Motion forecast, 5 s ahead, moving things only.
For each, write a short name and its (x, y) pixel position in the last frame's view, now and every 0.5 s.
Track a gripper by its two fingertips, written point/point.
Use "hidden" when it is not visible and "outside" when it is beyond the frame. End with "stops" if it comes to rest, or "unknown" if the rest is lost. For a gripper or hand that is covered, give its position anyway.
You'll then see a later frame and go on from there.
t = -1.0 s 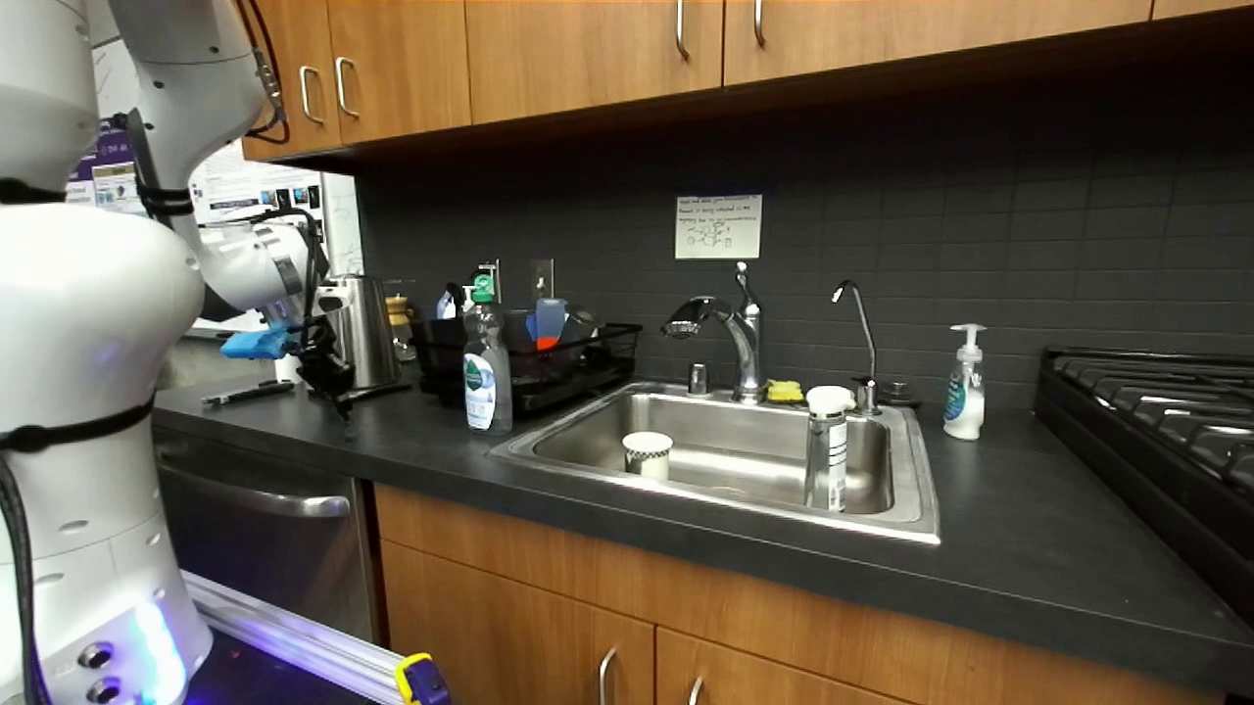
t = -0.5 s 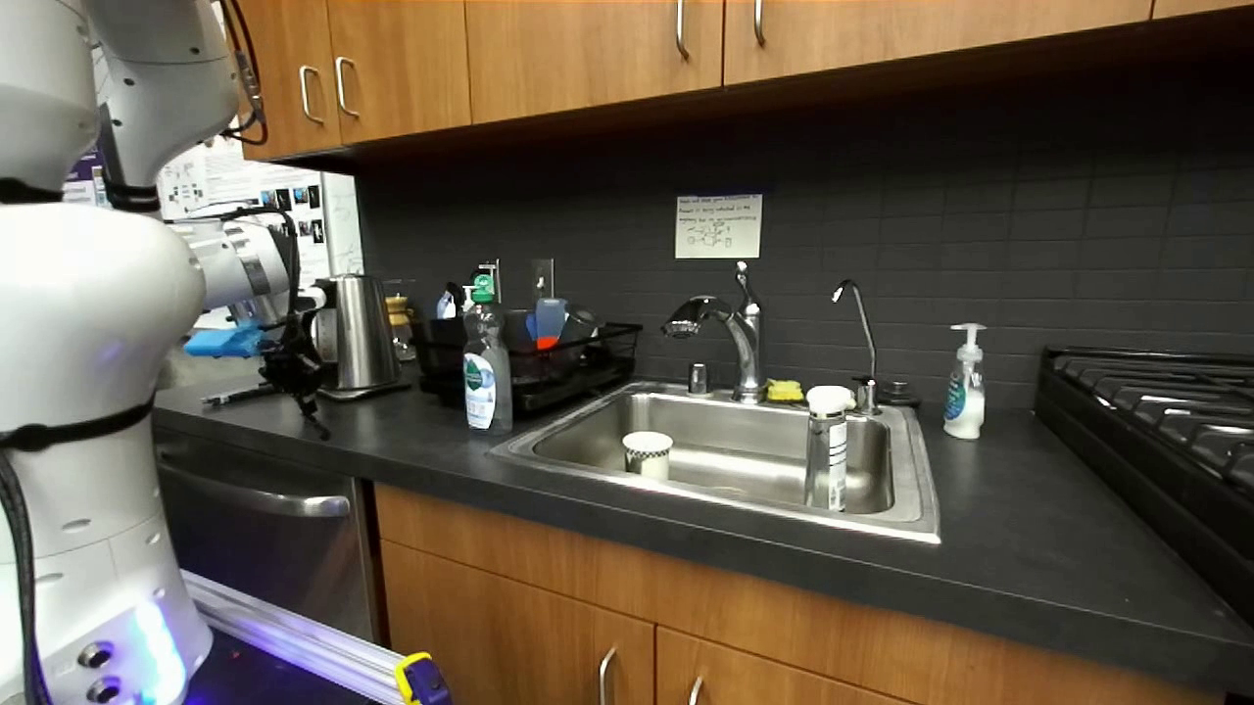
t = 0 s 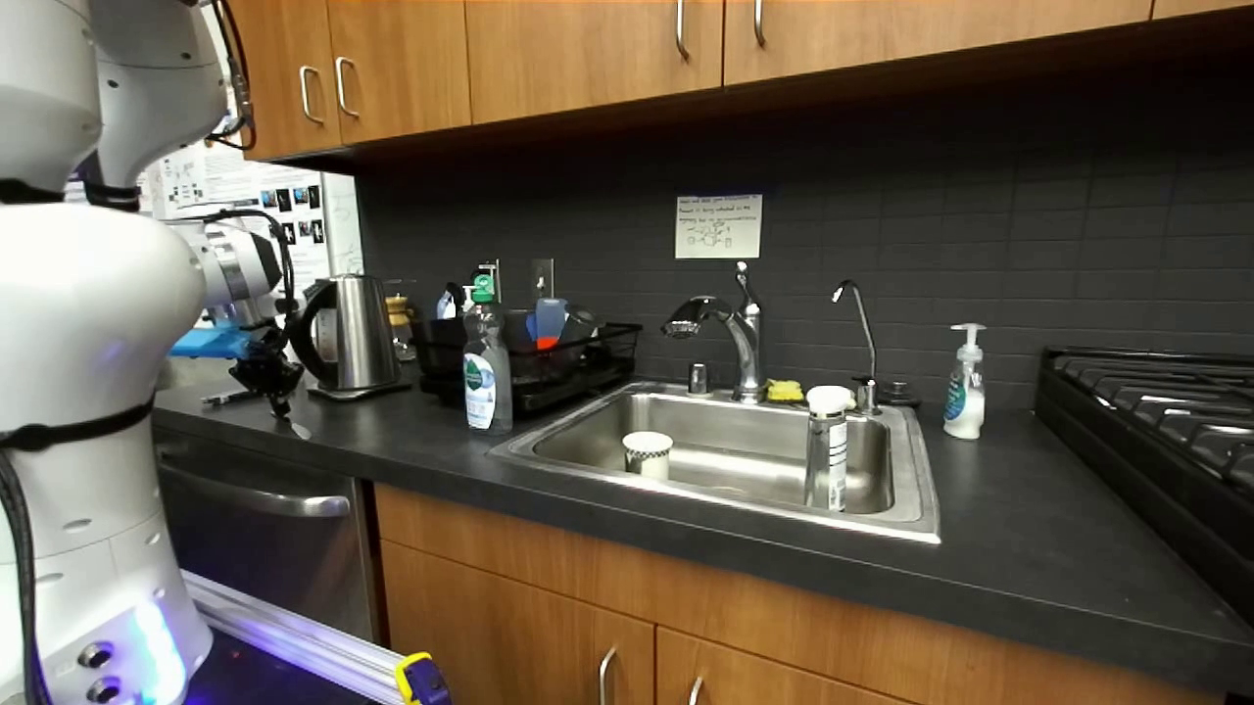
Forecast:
small metal utensil: (290, 425) (275, 421) (265, 420) (254, 418) stops
gripper: (286, 413)/(286, 413) (266, 413)/(266, 413) (251, 411)/(251, 411) (238, 410)/(238, 410) (226, 409)/(226, 409) (226, 409)/(209, 409) (239, 407)/(192, 407) (242, 401)/(183, 400) (237, 391)/(178, 390) (235, 379)/(175, 376) (233, 376)/(170, 372)

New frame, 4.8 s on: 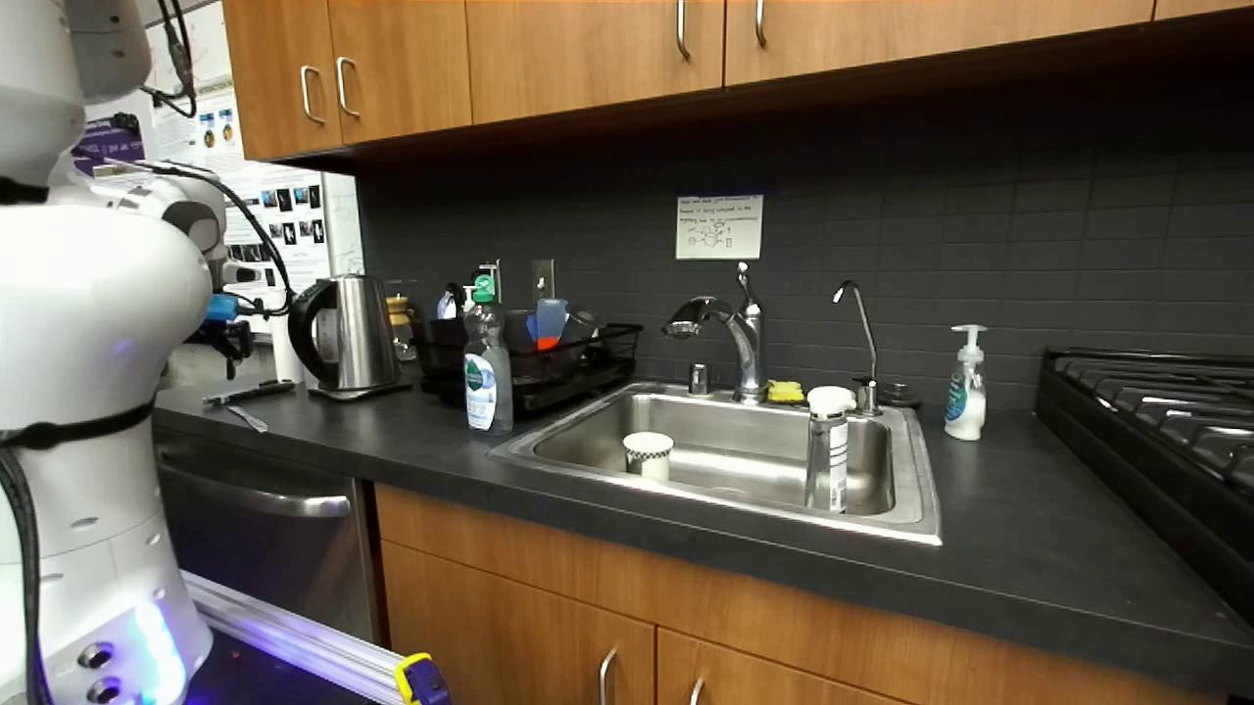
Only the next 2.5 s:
gripper: (230, 377)/(168, 374) (253, 368)/(191, 366) (283, 353)/(223, 352) (293, 337)/(237, 339) (299, 324)/(250, 327) (305, 317)/(259, 314)

